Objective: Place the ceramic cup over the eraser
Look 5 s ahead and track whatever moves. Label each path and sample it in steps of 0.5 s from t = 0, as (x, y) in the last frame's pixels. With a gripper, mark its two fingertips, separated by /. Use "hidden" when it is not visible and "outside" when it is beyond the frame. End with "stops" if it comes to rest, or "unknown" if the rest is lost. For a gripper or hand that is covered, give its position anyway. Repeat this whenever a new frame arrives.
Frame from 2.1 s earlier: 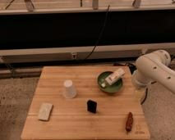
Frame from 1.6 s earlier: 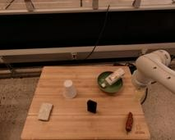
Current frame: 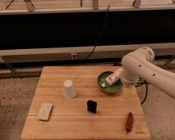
robot's right gripper: (126, 99)/(120, 79) (117, 95)/(110, 77) (108, 91)/(99, 74) (101, 89)/(91, 73) (96, 89)/(85, 75) (88, 88)/(76, 76) (81, 88)/(68, 77) (77, 90)/(64, 80) (76, 91)/(63, 81) (76, 93)/(62, 83) (77, 93)/(63, 84)

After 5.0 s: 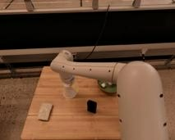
white cup: (70, 89) (72, 91) (72, 91) (73, 91) (74, 91) stops
robot's right gripper: (77, 93)/(63, 84) (76, 93)/(65, 85) (77, 92)/(65, 84) (77, 93)/(67, 86) (78, 91)/(67, 83) (78, 88)/(74, 85) (79, 91)/(69, 83) (80, 91)/(66, 80) (82, 92)/(68, 82) (83, 93)/(69, 84) (82, 95)/(68, 85)

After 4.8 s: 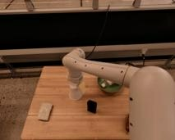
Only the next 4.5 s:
white cup: (75, 91) (76, 92) (76, 93) (73, 90) (73, 87) (75, 86) (85, 89) (91, 94) (92, 97) (93, 100)
robot's right gripper: (82, 94)/(69, 85) (80, 94)/(70, 88) (75, 92)/(73, 91) (72, 89)/(71, 88) (70, 85)/(69, 84) (72, 84)/(71, 83) (81, 86)/(80, 86) (89, 91)/(88, 90) (92, 94)/(91, 93) (92, 97)/(92, 96)

